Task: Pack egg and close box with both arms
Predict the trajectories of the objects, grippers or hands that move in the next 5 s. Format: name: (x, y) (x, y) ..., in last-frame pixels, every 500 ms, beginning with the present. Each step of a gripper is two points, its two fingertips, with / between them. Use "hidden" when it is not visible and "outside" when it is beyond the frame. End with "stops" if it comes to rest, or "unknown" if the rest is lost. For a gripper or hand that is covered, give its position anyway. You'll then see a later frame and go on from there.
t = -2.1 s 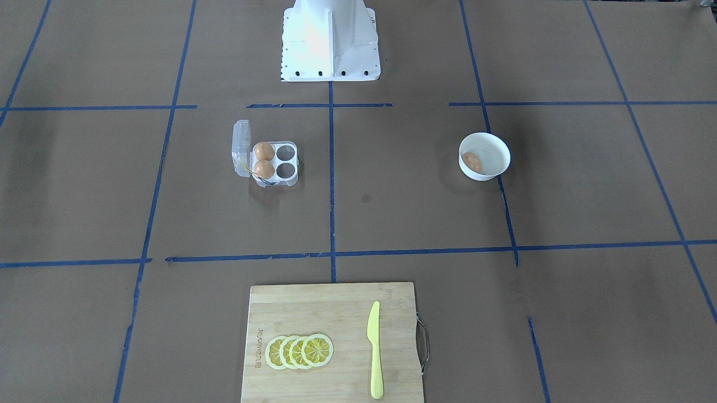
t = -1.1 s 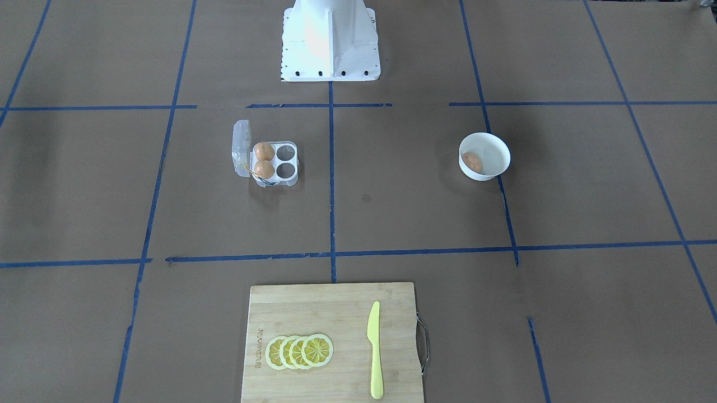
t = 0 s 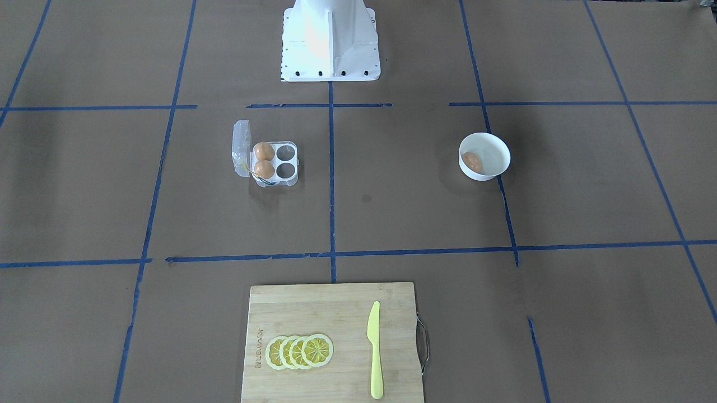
robot's left gripper: outside (708, 188)/(665, 173) (612, 168)/(574, 159) (551, 154)/(520, 152) (507, 144)/(483, 146) (489, 146)/(467, 148) (489, 155)/(468, 158) (485, 157)/(465, 160) (485, 157)/(465, 160) (484, 160)/(465, 163) (480, 164)/(465, 166)

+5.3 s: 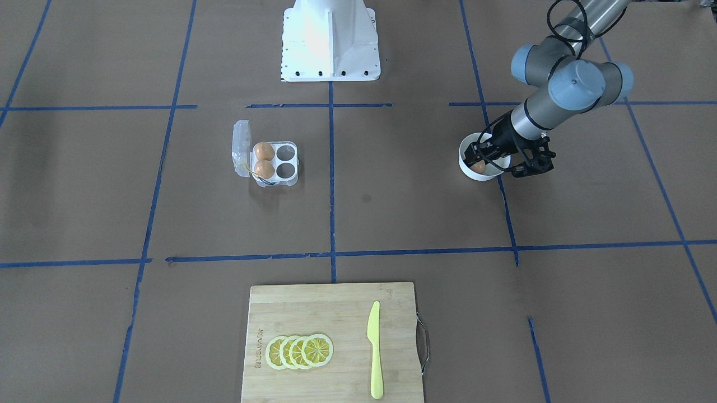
brown egg: (478, 166) (483, 150) (440, 161) (371, 155) (302, 145) (295, 146) (289, 147) (282, 149) stops
robot's left gripper: (480, 163)/(465, 165) (488, 149)/(473, 150) (453, 158)/(438, 157) (359, 158)/(341, 155) (305, 147)/(286, 142) (294, 147)/(275, 143) (293, 148)/(273, 144) (303, 148)/(266, 140) (319, 154)/(281, 146) (390, 166)/(353, 155) (427, 180)/(390, 168)
robot's right gripper: outside outside outside outside outside outside outside outside (8, 189)/outside (116, 184)/(79, 193) (229, 149)/(196, 155)

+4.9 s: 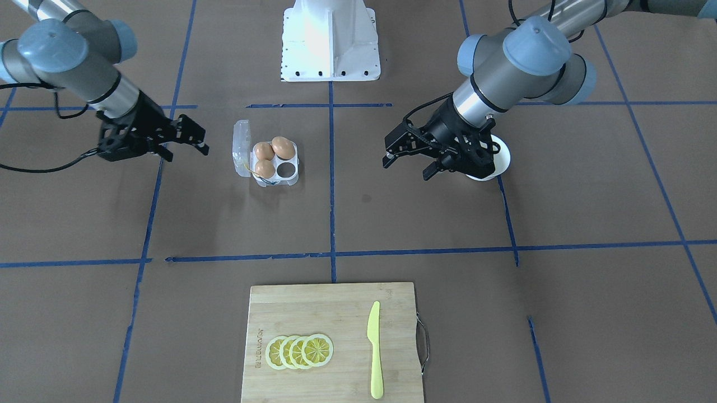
robot's left gripper: (422, 178)/(385, 166) (437, 185)/(400, 173) (448, 186)/(411, 174) (504, 185)/(468, 171) (627, 183)/(586, 165) outside outside outside outside outside outside
robot's right gripper: (205, 155)/(171, 161) (301, 135)/(265, 140) (313, 130)/(276, 134) (255, 151)/(217, 151) (143, 165)/(100, 166) outside outside outside outside stops

